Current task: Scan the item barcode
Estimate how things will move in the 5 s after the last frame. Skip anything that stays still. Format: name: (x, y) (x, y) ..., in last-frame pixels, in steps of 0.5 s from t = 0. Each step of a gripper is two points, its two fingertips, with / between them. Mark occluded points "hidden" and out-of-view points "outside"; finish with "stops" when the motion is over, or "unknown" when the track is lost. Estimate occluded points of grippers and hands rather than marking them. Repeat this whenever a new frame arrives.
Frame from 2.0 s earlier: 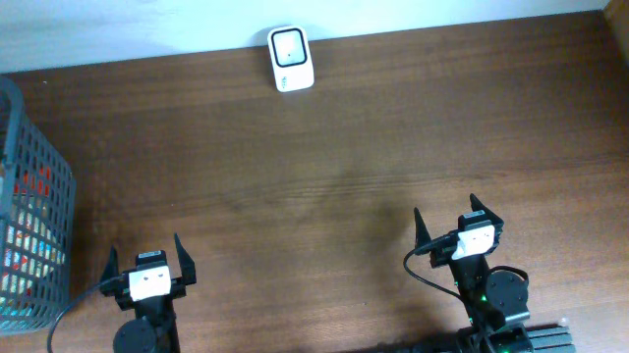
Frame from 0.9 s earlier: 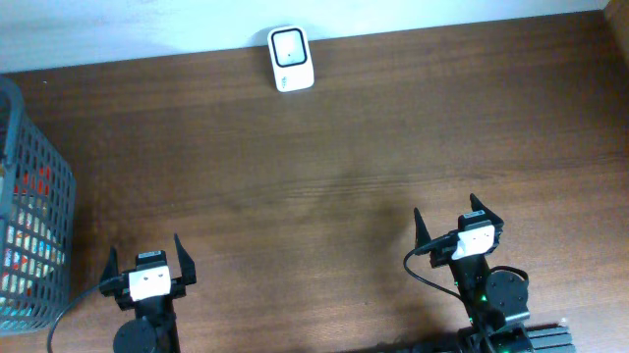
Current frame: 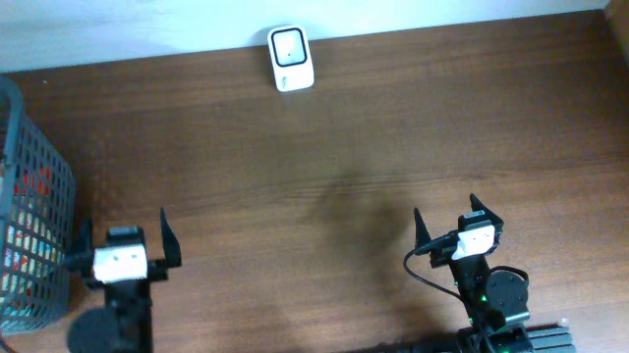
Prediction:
yellow snack bag: (22, 245) hidden (22, 245) (22, 245) (22, 245) (22, 245) (22, 245) (22, 245) (15, 209) (33, 134) (191, 129)
left gripper: (86, 218)/(162, 208) (114, 155)/(145, 153) (58, 126)/(90, 117) outside outside outside outside outside outside outside (204, 100)/(214, 97)

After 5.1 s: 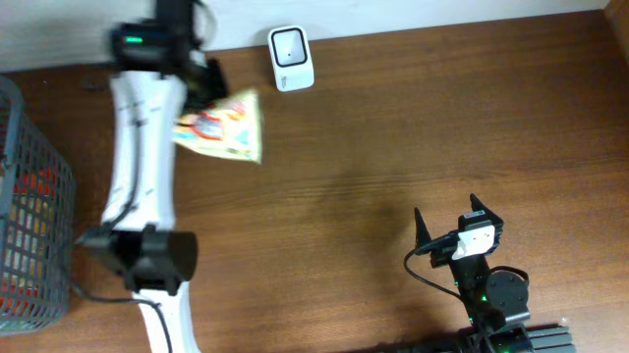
yellow snack bag: (222, 127) (300, 177) stops
orange spaghetti pack: (26, 235) (26, 235) (26, 235) (26, 235) (26, 235) (24, 233) (18, 224) hidden (156, 100) (191, 138) (248, 202)
left gripper: (204, 100)/(214, 97) (212, 131)/(247, 122) (2, 102)/(26, 88) outside outside outside outside outside (136, 106)/(162, 104) (168, 114)/(197, 111) (222, 127)/(255, 124)

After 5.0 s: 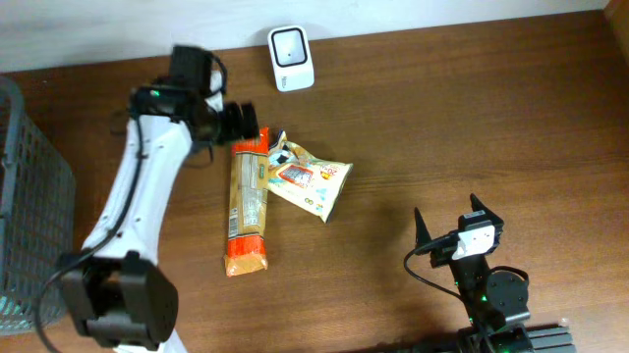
yellow snack bag: (300, 177) (300, 177) (300, 177) (300, 177) (300, 177) (300, 177) (300, 177) (303, 178) (316, 180) (353, 193) (355, 194)
orange spaghetti pack: (248, 202) (248, 202) (248, 202) (248, 202) (248, 202) (248, 202) (248, 202) (251, 202) (263, 203) (295, 207) (296, 207)
white tube with gold cap: hidden hidden hidden hidden hidden hidden hidden (120, 104) (222, 170) (272, 183) (273, 183)
left gripper: (222, 127)/(255, 124) outside outside outside outside outside outside (121, 139)/(143, 132) (214, 174)/(230, 172) (249, 170)/(267, 169) (195, 115)/(228, 112)

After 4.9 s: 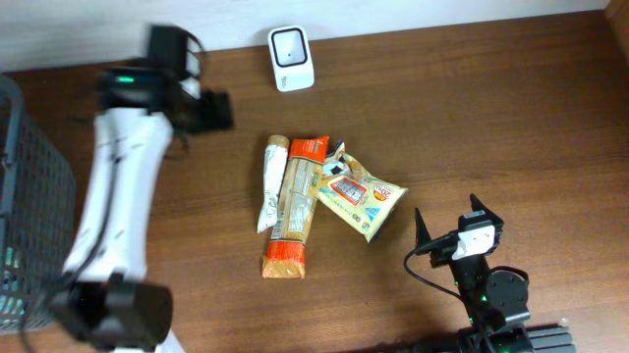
small teal tissue pack: (10, 261) (10, 261) (10, 261) hidden hidden hidden (202, 168) (232, 188) stops
left gripper: (195, 115)/(228, 112) outside outside outside outside outside (192, 163)/(212, 157) (209, 165)/(244, 157) outside outside outside

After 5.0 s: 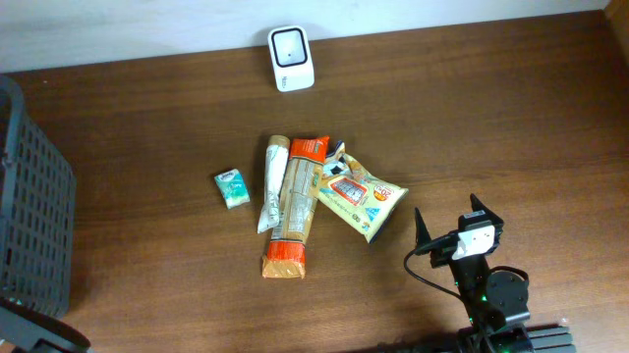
mint green wipes pouch: hidden hidden hidden (81, 112) (124, 137) (168, 161) (211, 186) stops
left gripper: outside outside outside (71, 124)/(85, 116) (55, 133)/(75, 121) (39, 143)/(65, 127) (24, 153)/(55, 132) stops
right gripper: (416, 208)/(472, 194) (416, 208)/(472, 194) (416, 208)/(472, 194) (416, 208)/(472, 194) (416, 208)/(472, 194) (416, 208)/(472, 194) (416, 208)/(472, 194) (416, 208)/(472, 194) (410, 211)/(465, 190) (385, 233)/(377, 201) (387, 194)/(387, 187)

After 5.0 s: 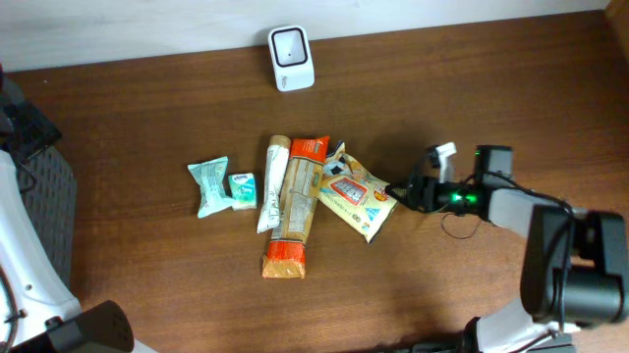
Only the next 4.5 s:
yellow snack bag: (355, 194) (371, 175) (417, 153) (370, 145) (381, 143) (406, 143) (412, 144) (397, 150) (390, 148) (391, 147)
right gripper: (387, 194)/(387, 187) (400, 167)/(401, 161) (415, 168)/(414, 158) (375, 167)/(373, 155) (386, 162)/(385, 151) (410, 156)/(410, 146) (390, 135)/(390, 126) (358, 165)/(358, 154) (424, 168)/(456, 173) (433, 159)/(460, 170)

